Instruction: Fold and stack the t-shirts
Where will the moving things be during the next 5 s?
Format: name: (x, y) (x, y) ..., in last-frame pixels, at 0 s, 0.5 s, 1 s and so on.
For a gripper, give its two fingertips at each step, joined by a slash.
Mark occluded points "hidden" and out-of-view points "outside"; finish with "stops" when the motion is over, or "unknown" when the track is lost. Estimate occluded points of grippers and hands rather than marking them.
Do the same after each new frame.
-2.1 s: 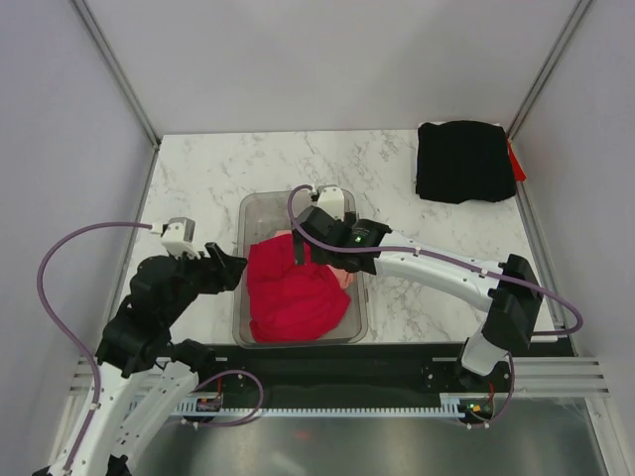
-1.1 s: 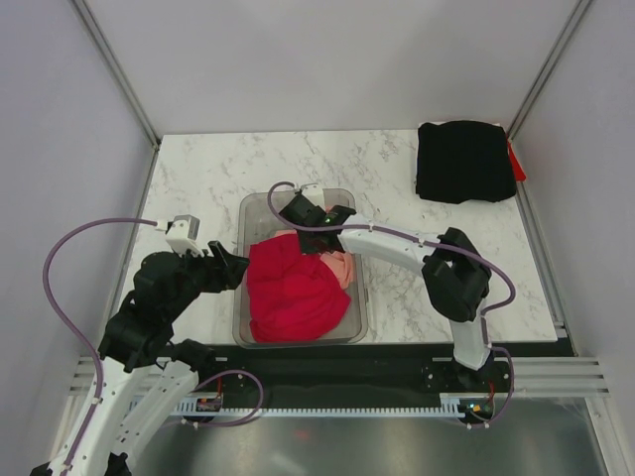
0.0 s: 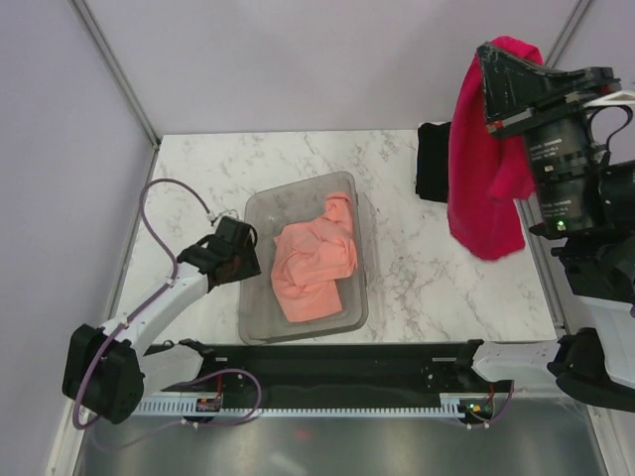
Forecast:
crimson t-shirt: (490, 157) (481, 192) (487, 178) (478, 173) (475, 193) (507, 183) (496, 176) (400, 172) (274, 204) (271, 261) (271, 261)
clear plastic bin: (305, 260) (366, 238) (413, 220) (413, 220) (418, 223) (456, 249) (498, 283) (507, 283) stops
peach t-shirt: (315, 261) (361, 240) (405, 225) (405, 225) (409, 228) (445, 256) (485, 297) (490, 297) stops
robot's left gripper: (240, 275)/(258, 270) (329, 273)/(347, 273) (423, 312)/(423, 312) (346, 242)/(363, 243) (324, 224)/(335, 224) (370, 264)/(373, 264) (421, 327)/(434, 327) (368, 308)/(399, 305) (234, 284)/(263, 272) (225, 293)/(256, 280) (205, 293)/(234, 280)
robot's right gripper: (490, 41)/(490, 41) (521, 41)/(521, 41) (510, 34)/(510, 34) (535, 46)/(535, 46) (504, 87)/(504, 87) (594, 45)/(594, 45) (539, 50)/(539, 50) (423, 52)/(423, 52) (332, 124)/(374, 124) (361, 221)/(394, 227) (261, 306)/(292, 296)

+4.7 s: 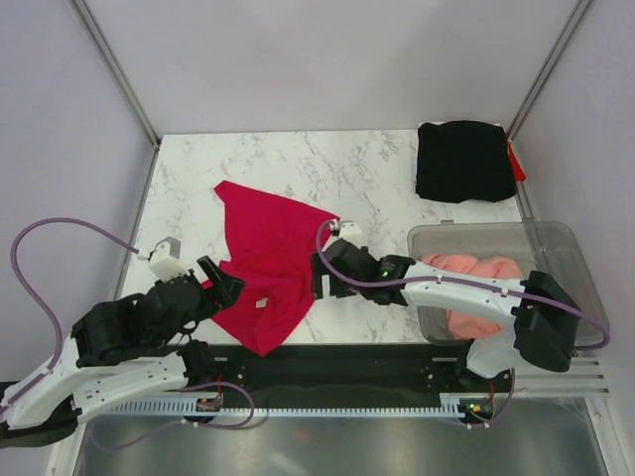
crimson t-shirt: (271, 261) (271, 261) (309, 255) (317, 254) (314, 250) (314, 249) (331, 259) (343, 266) (345, 267) (325, 251) (291, 275)
robot's left gripper: (216, 294)/(244, 281) (198, 296)/(225, 283) (196, 298)/(223, 285) (204, 299)/(236, 287) (210, 299)/(240, 287) (216, 296)/(249, 286) (209, 254)/(241, 239) (230, 273)/(253, 257) (259, 271)/(259, 271) (212, 169)/(212, 169) (211, 222)/(211, 222)
robot's right gripper: (313, 287)/(345, 282) (252, 325)/(282, 315) (353, 248)/(382, 258) (306, 300)/(339, 293) (306, 340)/(331, 330) (326, 331)/(326, 331) (401, 228)/(401, 228) (403, 257)/(403, 257) (402, 261)/(402, 261) (397, 244)/(397, 244) (392, 257)/(392, 257)

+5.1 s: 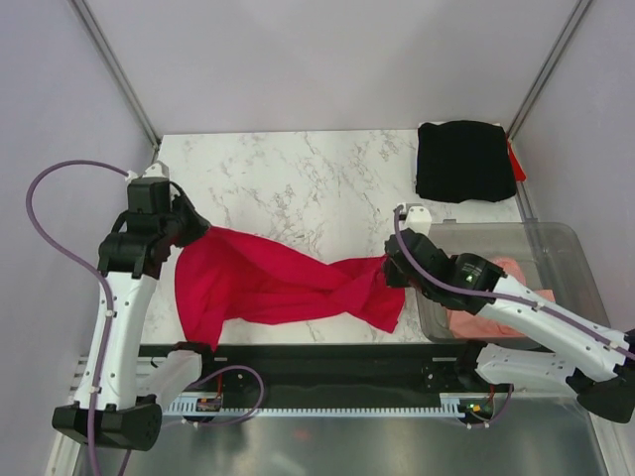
crimson t-shirt: (281, 284) (285, 291) (286, 292) (286, 293) (296, 284) (324, 260) (276, 289) (294, 249) (281, 225) (271, 205) (269, 205)
robot's left gripper: (207, 223)/(207, 223) (201, 245)/(201, 245) (203, 252)/(203, 252) (204, 252)/(204, 252) (197, 231)/(197, 231) (131, 180)/(131, 180) (22, 236)/(22, 236) (156, 106)/(156, 106) (180, 200)/(200, 185) (176, 259)/(191, 240) (169, 262)/(181, 242)
robot's right gripper: (383, 268)/(383, 268) (360, 299)/(392, 293) (377, 298)/(402, 296) (392, 298)/(394, 298) (389, 268)/(389, 268) (451, 187)/(451, 187) (551, 185)/(551, 185) (405, 69)/(405, 69) (377, 149)/(408, 158) (340, 238)/(370, 243) (315, 299)/(345, 301)

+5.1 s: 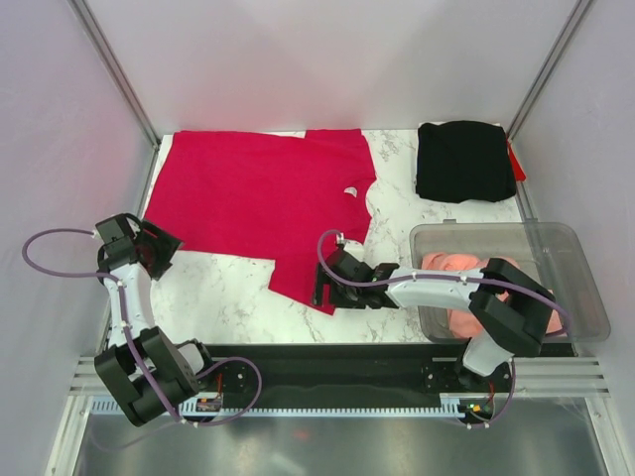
crimson t-shirt: (269, 205) (270, 205) (277, 211) (277, 212) (277, 212) (280, 213) (282, 208) (285, 199) stops
robot's left gripper: (169, 262)/(181, 242) (168, 262)/(180, 243) (177, 304)/(183, 284) (155, 293)/(159, 272) (158, 275)/(158, 272) (164, 259)/(164, 259) (154, 246)/(154, 246) (151, 227)/(151, 227) (163, 226)/(177, 199) (172, 262)/(185, 234) (172, 265)/(182, 239)
robot's right gripper: (313, 301)/(342, 302) (338, 300)/(338, 300) (372, 293)/(372, 293) (371, 298)/(371, 298) (369, 299)/(369, 299) (372, 293)/(372, 293) (371, 254)/(371, 254) (376, 206)/(376, 206) (362, 172)/(391, 177) (363, 234)/(389, 241) (369, 235)/(392, 242)

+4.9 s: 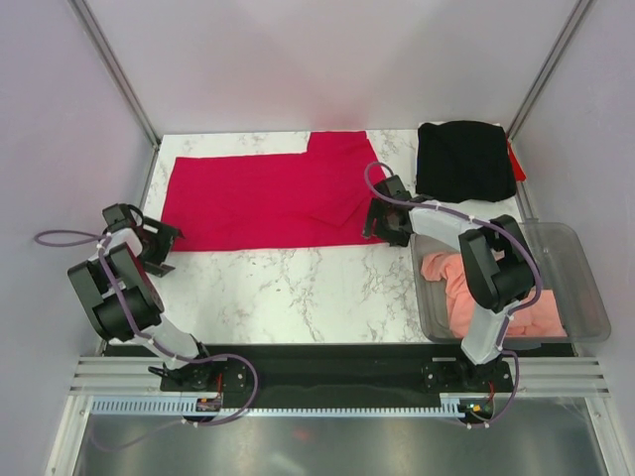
crimson t-shirt: (285, 197) (284, 197) (282, 204) (293, 250) stops
robot's left gripper: (172, 266)/(182, 239) (179, 246)/(179, 246) (147, 236)/(147, 236) (164, 291)/(166, 258) (177, 257)/(195, 230) (194, 251)/(219, 232) (198, 250)/(225, 233) (186, 245)/(213, 226) (170, 209)/(191, 191) (176, 212)/(190, 201) (184, 206)/(184, 206)
robot's right gripper: (368, 237)/(391, 244) (384, 234)/(384, 234) (385, 234)/(385, 234) (376, 286)/(402, 294) (348, 194)/(378, 200) (344, 160)/(368, 163) (345, 159)/(356, 160) (351, 169)/(351, 169) (345, 180)/(345, 180) stops

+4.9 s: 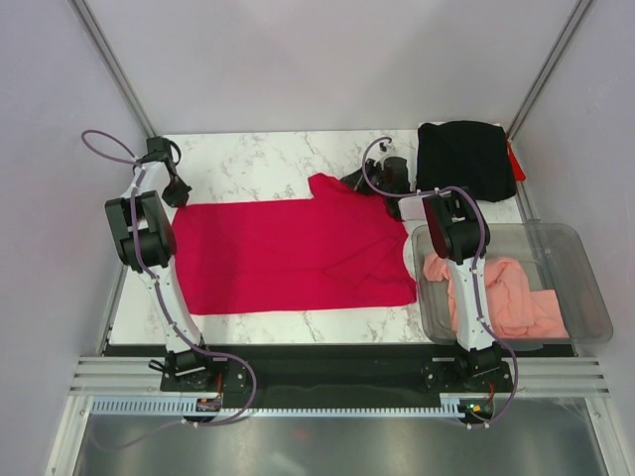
crimson t-shirt: (292, 252) (292, 251) (286, 261) (286, 266) (287, 268) (288, 269) (288, 269) (281, 258) (301, 255) (310, 248) (311, 248)
robot's left gripper: (184, 206)/(184, 206) (188, 215)/(188, 215) (185, 231)/(185, 231) (176, 231)/(176, 231) (163, 225)/(163, 225) (145, 259)/(166, 235) (211, 258)/(238, 247) (229, 271)/(255, 261) (292, 293)/(314, 280) (323, 284)/(346, 272) (274, 293)/(301, 281)
robot's right gripper: (344, 181)/(344, 181) (336, 162)/(336, 162) (360, 211)/(360, 211) (371, 226)/(371, 226) (379, 243)/(379, 243) (380, 252)/(401, 253) (354, 270)/(378, 274) (338, 225)/(360, 233) (311, 163)/(328, 171) (307, 154)/(323, 162) (315, 145)/(340, 151)

